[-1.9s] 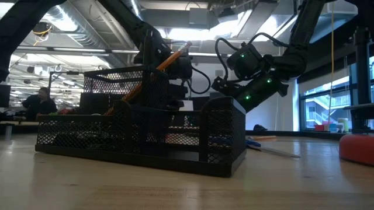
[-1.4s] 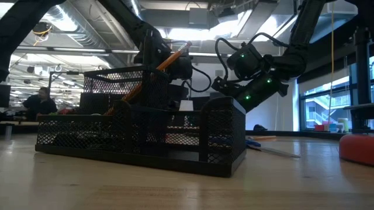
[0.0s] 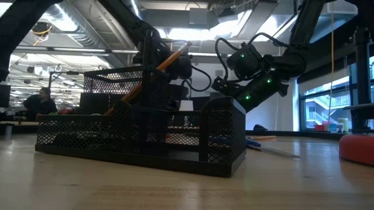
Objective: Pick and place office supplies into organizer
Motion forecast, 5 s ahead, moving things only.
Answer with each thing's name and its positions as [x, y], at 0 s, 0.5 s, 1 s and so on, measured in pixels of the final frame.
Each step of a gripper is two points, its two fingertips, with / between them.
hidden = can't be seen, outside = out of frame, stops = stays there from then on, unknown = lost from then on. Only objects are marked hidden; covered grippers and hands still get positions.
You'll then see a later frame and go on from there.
red stapler: hidden hidden hidden [153, 25] [119, 12] [97, 20] [95, 57] [92, 95] [92, 117] [94, 129] [95, 132]
robot's left gripper: [159, 140]/[154, 141] [158, 141]/[155, 141] [161, 102]/[158, 101] [152, 32]/[148, 29] [124, 0]/outside [83, 29]/[71, 21] [91, 92]/[81, 90] [102, 101]/[93, 101] [104, 107]/[95, 107] [107, 107]/[93, 106] [106, 64]/[93, 59]

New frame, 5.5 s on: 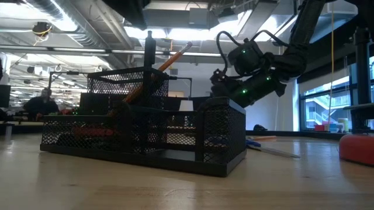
robot's left gripper: [143, 30]/[138, 27] [152, 70]/[148, 68] [148, 81]/[144, 80] [148, 81]/[144, 80] [148, 81]/[144, 80] [148, 82]/[144, 80] [150, 84]/[147, 84] [154, 79]/[150, 85] [153, 86]/[148, 94] [147, 93]/[141, 101] [154, 97]/[145, 100]
robot's right gripper: [195, 121]/[199, 123] [203, 130]/[209, 130] [210, 133]/[218, 130] [215, 139]/[224, 137] [218, 143]/[224, 142] [220, 143]/[221, 143] [214, 134]/[216, 134] [191, 98]/[192, 99] [183, 88]/[183, 88] [183, 88]/[184, 89] [186, 92]/[186, 92]

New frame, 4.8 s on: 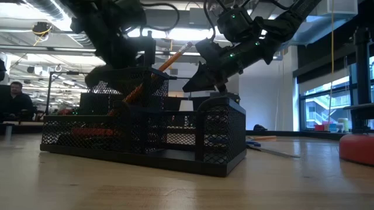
black pen: hidden hidden hidden hidden hidden hidden [135, 26] [131, 16] [132, 14] [143, 35] [145, 52]
robot's left gripper: [149, 97]/[141, 102] [152, 116]/[142, 119] [150, 136]/[139, 139] [144, 142]/[137, 144] [143, 142]/[141, 143] [151, 119]/[149, 119] [157, 47]/[156, 46] outside outside outside outside
robot's right gripper: [184, 90]/[184, 90] [193, 102]/[193, 102] [198, 109]/[198, 109] [198, 109]/[198, 109] [197, 104]/[197, 105] [203, 105]/[204, 106] stops

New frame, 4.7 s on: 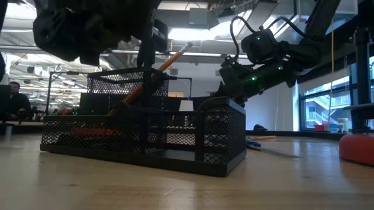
black pen: [146, 42] [145, 59] [146, 76] [146, 77] [147, 80] stops
robot's left gripper: outside [161, 7]/[156, 4] [165, 42]/[160, 39] [165, 47]/[158, 41] [157, 40]/[144, 30] outside [154, 11]/[144, 5] [164, 30]/[158, 26] [166, 65]/[165, 64] [128, 96]/[127, 99] [122, 116]/[118, 121]

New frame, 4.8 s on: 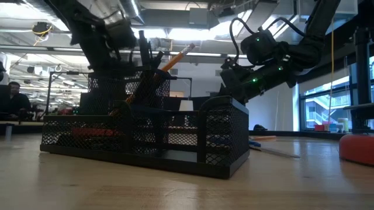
blue sticky note pad with patterned backing: hidden hidden hidden hidden hidden hidden hidden [139, 63] [136, 8] [166, 9] [178, 14]
robot's left gripper: [127, 105]/[124, 109] [120, 121]/[116, 127] [119, 125]/[115, 132] [123, 127]/[120, 133] [121, 133]/[119, 136] [120, 135]/[120, 135] [129, 111]/[129, 111] [147, 62]/[147, 62] outside outside [160, 7]/[160, 7]
robot's right gripper: [205, 109]/[205, 109] [205, 109]/[205, 110] [205, 110]/[205, 110] [205, 110]/[206, 110] [206, 111]/[206, 112] [206, 112]/[206, 112] [206, 112]/[207, 112] [206, 112]/[207, 112] [207, 113]/[207, 114] [209, 117]/[209, 117] [203, 56]/[203, 56]

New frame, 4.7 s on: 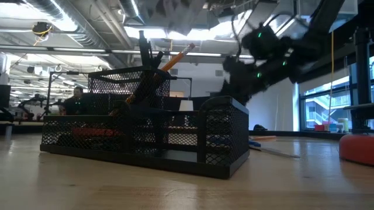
blue sticky note pad with patterned backing: [179, 10] [177, 17] [175, 25] [174, 30] [176, 30] [179, 28] [179, 28] [184, 23] [192, 14] [202, 9] [225, 5]
robot's left gripper: outside [163, 15]/[163, 15] [164, 20]/[164, 20] [164, 20]/[164, 20] [167, 25]/[167, 25] [172, 19]/[172, 19] [172, 19]/[172, 19] [171, 19]/[169, 19] [151, 16]/[148, 15] [144, 33]/[142, 30] [139, 54]/[138, 52]
robot's right gripper: [206, 107]/[206, 107] [206, 41]/[206, 42] [207, 38]/[206, 39] [206, 34]/[205, 34] [207, 26]/[204, 27] [199, 28]/[197, 28] [198, 26]/[197, 26] [198, 28]/[198, 28] [203, 19]/[203, 19] outside outside

